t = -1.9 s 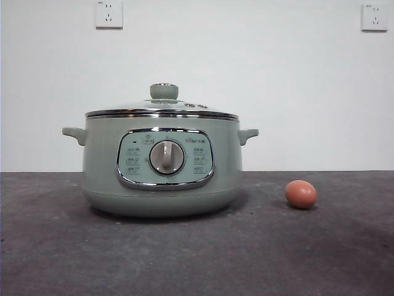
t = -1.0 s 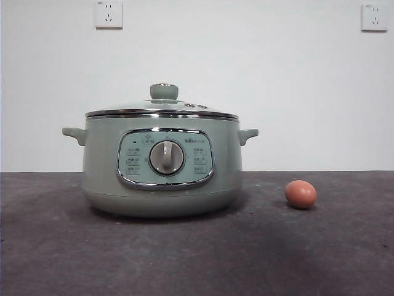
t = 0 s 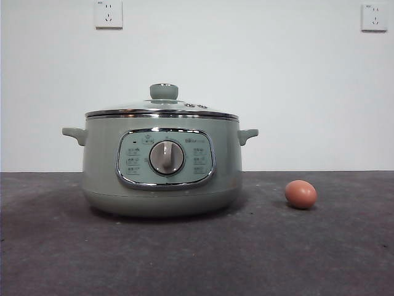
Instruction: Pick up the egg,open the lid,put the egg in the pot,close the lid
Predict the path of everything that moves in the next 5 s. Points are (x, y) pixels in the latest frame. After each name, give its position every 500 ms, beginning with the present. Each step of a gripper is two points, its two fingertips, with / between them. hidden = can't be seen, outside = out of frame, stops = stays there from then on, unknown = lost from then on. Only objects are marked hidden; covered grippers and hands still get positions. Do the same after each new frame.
glass pot lid with knob: (163, 104) (163, 104) (163, 104) (163, 104) (163, 104) (163, 104) (162, 93) (109, 33) (46, 1) hidden hidden
left gripper: outside outside (71, 8)/(97, 2) (139, 74)/(175, 57) (150, 99)/(185, 91) (153, 98)/(178, 94) (151, 82)/(178, 78) outside outside outside outside
right gripper: outside outside outside outside outside outside outside (339, 41)/(392, 73) (301, 110)/(353, 129) (273, 174)/(324, 180) (284, 193)/(315, 194)

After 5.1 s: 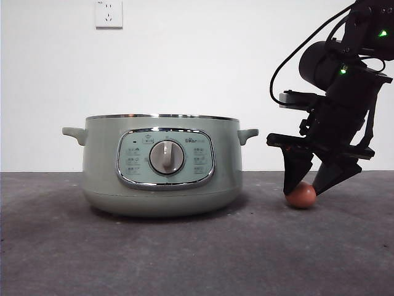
glass pot lid with knob: hidden hidden hidden hidden hidden hidden (43, 2) (87, 19) (143, 65) (161, 97) (163, 104)
brown egg: (301, 194) (294, 150) (276, 70) hidden hidden hidden hidden hidden hidden hidden hidden
left gripper: outside outside outside outside outside outside outside (112, 17)/(139, 10) (133, 51)/(160, 46) (151, 88)/(177, 85) (154, 98)/(179, 95)
right gripper: (286, 194)/(315, 195) (280, 150)/(308, 151) (241, 83)/(269, 84) (183, 123)/(209, 124) (156, 152)/(189, 153) (159, 98)/(196, 104) outside outside outside outside outside

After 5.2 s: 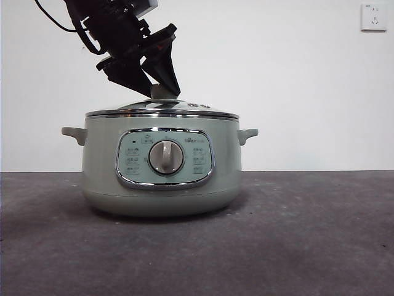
left gripper: (153, 98)/(179, 95) (134, 71)/(165, 61) (105, 19)/(132, 1) outside outside outside outside outside outside outside outside

